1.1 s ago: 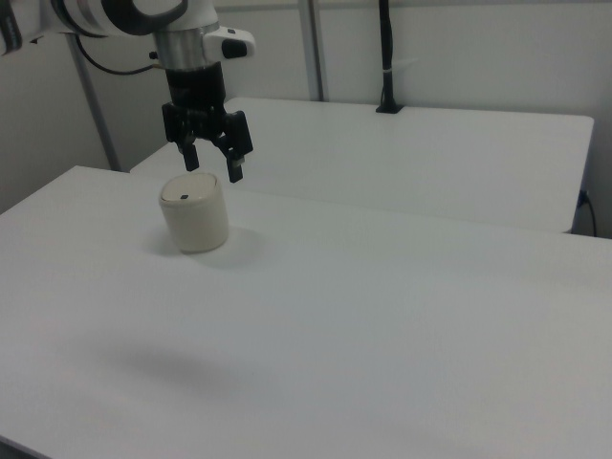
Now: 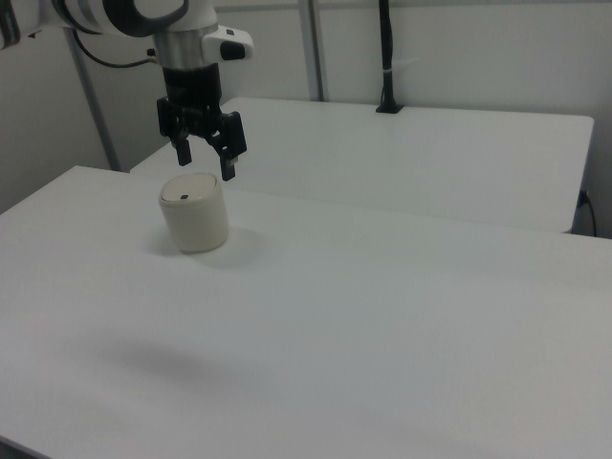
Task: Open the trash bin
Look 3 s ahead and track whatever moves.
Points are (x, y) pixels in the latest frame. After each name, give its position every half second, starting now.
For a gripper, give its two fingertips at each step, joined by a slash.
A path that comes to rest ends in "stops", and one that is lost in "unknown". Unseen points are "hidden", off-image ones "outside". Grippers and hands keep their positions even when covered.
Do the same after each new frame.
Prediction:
gripper: (228, 178)/(189, 164) (221, 182)/(183, 170) (203, 195)/(200, 194) (179, 185)/(179, 185) (177, 179)/(177, 179) (183, 194)/(183, 194) (181, 167)/(181, 167)

